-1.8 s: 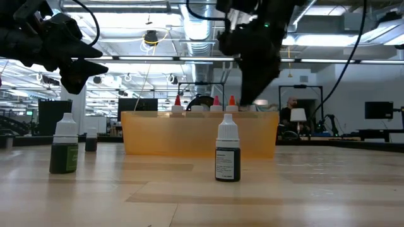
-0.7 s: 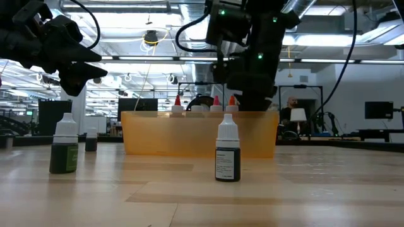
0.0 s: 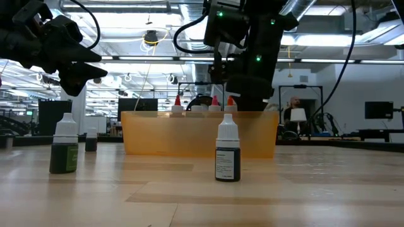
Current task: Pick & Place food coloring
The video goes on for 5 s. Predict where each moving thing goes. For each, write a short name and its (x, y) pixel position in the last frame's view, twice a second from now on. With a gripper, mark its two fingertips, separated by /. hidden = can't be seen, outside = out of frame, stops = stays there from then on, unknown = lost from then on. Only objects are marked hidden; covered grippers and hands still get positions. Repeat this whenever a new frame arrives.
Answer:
robot's left gripper: (107, 72)/(101, 59) (107, 72)/(101, 59) (107, 71)/(101, 59) (106, 67)/(99, 53) (104, 55)/(95, 39) (99, 16)/outside (103, 5)/outside (107, 23)/(100, 2) (88, 38)/(84, 19) (75, 67)/(75, 53) (83, 88)/(85, 80)
robot's right gripper: (243, 138)/(244, 137) (244, 139)/(245, 137) (253, 129)/(254, 128) (253, 49)/(252, 52) outside/(292, 5) (324, 50)/(316, 53) (310, 54)/(306, 57) (322, 46)/(318, 51) (328, 41)/(323, 50) (331, 31)/(325, 40) (330, 49)/(325, 56)

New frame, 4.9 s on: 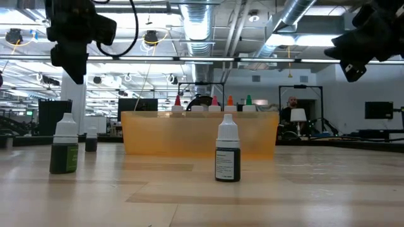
dark dropper bottle with white cap: (92, 139) (92, 139) (92, 139) (92, 139) (92, 139) (92, 139) (92, 139) (92, 139) (94, 135) (104, 122) (128, 108)
robot's left gripper: (83, 84)/(85, 75) (83, 104)/(84, 100) (90, 111)/(92, 108) (97, 110)/(100, 107) (94, 114)/(101, 112) (91, 128)/(98, 128) (86, 139)/(92, 140) (86, 143)/(93, 144) (88, 143)/(90, 144) (96, 117)/(98, 118) (157, 63)/(159, 60)

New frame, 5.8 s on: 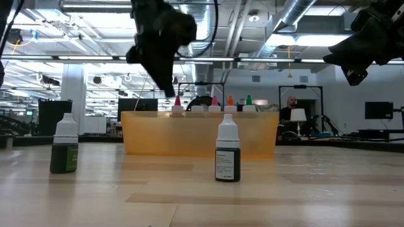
robot's left gripper: (167, 91)/(170, 89) (155, 122)/(157, 123) (156, 134)/(158, 135) (155, 136)/(158, 137) (153, 133)/(159, 136) (153, 77)/(157, 77) (111, 46)/(115, 40) (76, 14)/(87, 1) (72, 62)/(86, 57) (54, 124)/(70, 123) (62, 143)/(79, 143)

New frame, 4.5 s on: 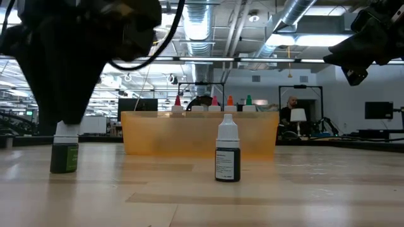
green-labeled dropper bottle: (64, 144) (64, 143) (64, 143) (63, 143) (98, 88) (129, 84) (161, 79) (186, 81) (182, 100) hidden hidden
robot's left gripper: (54, 124)/(70, 123) (62, 143)/(79, 143) (62, 143)/(77, 143) (66, 143)/(73, 143) (100, 92)/(105, 90) (174, 31)/(179, 27) (188, 51)/(193, 49) (184, 80)/(189, 80) (177, 100)/(181, 102) (175, 123)/(179, 124) (173, 134)/(178, 135)
robot's right gripper: (328, 53)/(324, 60) (328, 53)/(324, 60) (328, 53)/(324, 60) (328, 53)/(324, 60) (328, 53)/(324, 60) (328, 53)/(324, 60) (328, 53)/(324, 60) (329, 57)/(325, 64) (329, 63)/(325, 70) stops

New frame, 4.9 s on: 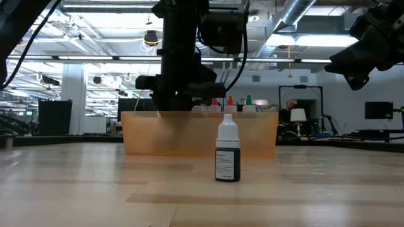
robot's left gripper: (172, 134)/(177, 135) (173, 133)/(178, 135) (175, 133)/(181, 135) (172, 129)/(183, 132) (154, 72)/(162, 71) (143, 36)/(150, 34) (134, 55)/(138, 44) (102, 60)/(96, 45) (77, 42)/(62, 24) (77, 43)/(61, 26) (96, 56)/(85, 43)
robot's right gripper: (329, 63)/(325, 69) (329, 63)/(325, 69) (329, 63)/(326, 70) (329, 63)/(325, 69) (328, 60)/(325, 68) (329, 20)/(323, 29) outside (242, 22)/(238, 29) (221, 13)/(216, 25) (240, 20)/(234, 34) (247, 60)/(240, 72)

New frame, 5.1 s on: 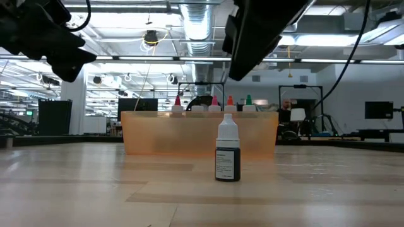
white-labeled dropper bottle: (228, 148) (228, 148) (228, 148) (227, 148) (227, 149) (226, 149) (224, 149) (223, 148) (202, 109) (196, 85) (201, 92)
robot's left gripper: (96, 55)/(85, 42) (86, 55)/(74, 41) (82, 58)/(70, 45) (81, 60)/(69, 48) (81, 63)/(69, 50) (81, 62)/(69, 50) (79, 66)/(68, 54) (79, 67)/(68, 54) (79, 66)/(68, 54) (80, 66)/(68, 54) (78, 70)/(66, 58)
robot's right gripper: (243, 64)/(237, 75) (251, 70)/(243, 82) (230, 90)/(226, 103) (226, 88)/(222, 103) (228, 103)/(225, 116) (229, 147)/(225, 154) (226, 144)/(224, 152) (225, 145)/(223, 151) (207, 115)/(207, 120) (188, 72)/(190, 76) (202, 92)/(204, 94)

